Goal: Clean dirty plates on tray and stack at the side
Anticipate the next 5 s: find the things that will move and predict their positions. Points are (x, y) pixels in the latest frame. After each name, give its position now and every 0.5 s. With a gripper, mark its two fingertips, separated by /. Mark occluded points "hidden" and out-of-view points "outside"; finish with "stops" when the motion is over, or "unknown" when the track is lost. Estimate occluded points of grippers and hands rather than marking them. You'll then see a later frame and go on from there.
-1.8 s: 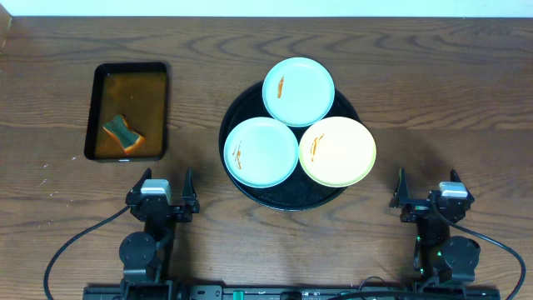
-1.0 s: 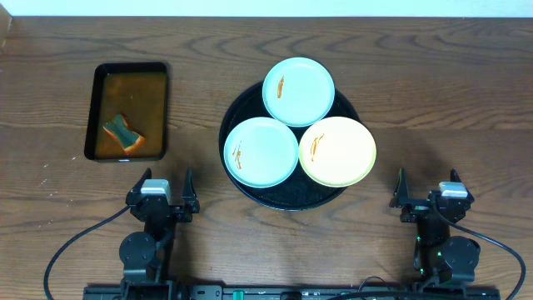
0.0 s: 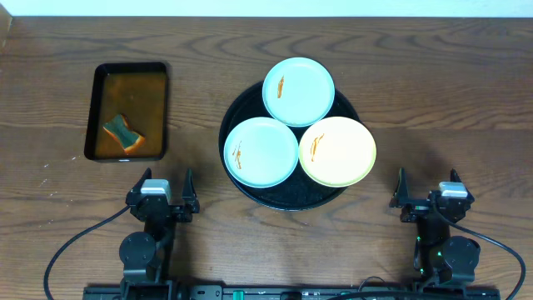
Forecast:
orange and green sponge: (123, 134) (123, 134) (123, 134) (123, 134) (123, 134) (123, 134) (123, 134) (123, 135) (123, 134) (111, 93) (120, 99)
robot's left gripper: (152, 170)/(189, 171) (157, 169)/(193, 171) (196, 164)/(219, 187) (131, 163)/(171, 155) (103, 139)/(142, 124) (89, 134)/(120, 108) (114, 140)/(133, 123) (119, 138)/(130, 128) (125, 137)/(127, 134) (94, 65)/(96, 64) (125, 106)/(126, 105)

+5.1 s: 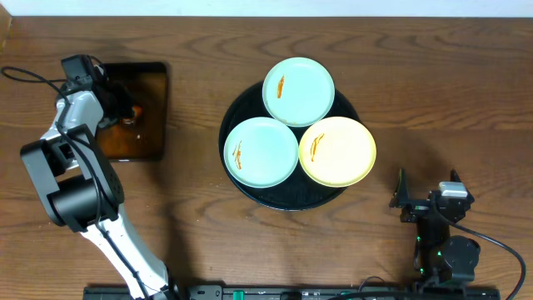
robot's left gripper: (126, 107)/(127, 106) (117, 113)/(135, 100) (116, 100)/(123, 95) (131, 111)/(132, 110) (129, 110)/(130, 109) (135, 124)/(136, 123) (126, 107)/(127, 107) (112, 102)/(113, 101) (105, 85)/(106, 84) (119, 98)/(121, 97) (118, 101)/(120, 101)

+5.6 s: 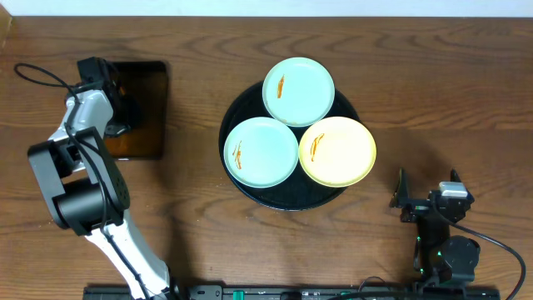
orange and green sponge: (122, 103) (122, 103) (122, 103) (122, 103) (121, 99) (120, 86) (119, 72) (119, 58) (114, 80) (119, 89) (119, 80)
robot's left gripper: (131, 121)/(133, 120) (126, 106)/(127, 106) (119, 101)/(126, 97) (110, 102)/(131, 89) (114, 106)/(125, 99) (109, 59)/(111, 58) (124, 91)/(126, 91) (120, 59)/(121, 59) (112, 94)/(113, 94) (117, 82)/(117, 80) (126, 79)/(125, 77)

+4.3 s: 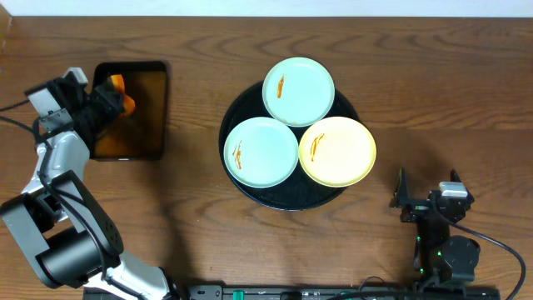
orange and green sponge: (120, 95) (118, 80) (119, 80) (116, 84) (114, 89) (112, 92) (112, 93) (112, 94) (113, 96) (113, 97) (113, 102)
robot's left gripper: (119, 94)/(120, 93) (122, 79)/(121, 78) (121, 80)/(120, 79) (114, 93)/(113, 91) (114, 93)/(113, 91) (114, 93)/(113, 91) (114, 93)/(113, 91) (114, 93)/(113, 92) (115, 98)/(114, 97) (115, 98)/(114, 97) (115, 103)/(113, 101)

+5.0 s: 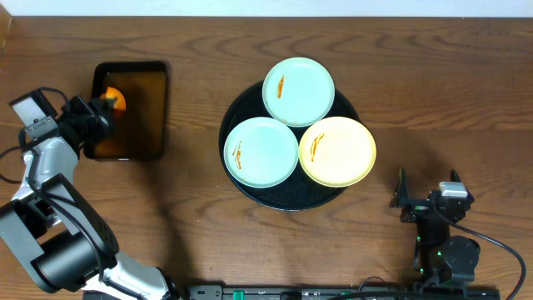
orange and green sponge: (113, 102) (100, 73) (112, 70) (113, 83) (126, 88) (88, 51) (111, 74) (122, 78) (156, 71) (266, 148) (264, 150)
robot's left gripper: (115, 103)/(113, 101) (104, 74)/(103, 73) (115, 72)/(114, 70) (117, 86)/(117, 84) (125, 85)/(125, 84) (90, 58)/(91, 57) (106, 63)/(107, 61) (140, 104)/(141, 102) (190, 81)/(192, 80) (267, 149)/(272, 148) (253, 125)/(283, 124)

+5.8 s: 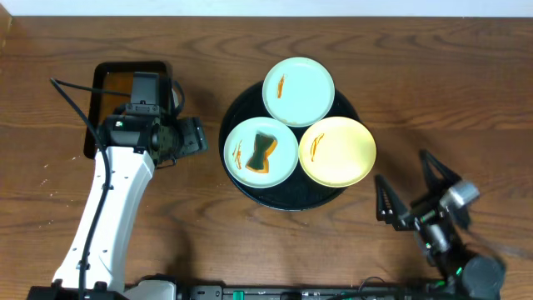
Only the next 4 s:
robot's left gripper: (169, 147)/(201, 138) (170, 155)/(202, 146) (169, 156)/(202, 147) (170, 156)/(202, 146) (169, 158)/(202, 148) (169, 159)/(202, 149) (169, 159)/(202, 149) (176, 156)/(207, 146) (219, 137)/(248, 137)
robot's right gripper: (377, 174)/(417, 151) (312, 117)/(306, 87) (272, 116)/(307, 107) (280, 130)/(304, 125) (286, 125)/(300, 121) (287, 130)/(297, 127) (290, 135)/(295, 133) (291, 136)/(293, 136) (291, 136)/(291, 136)

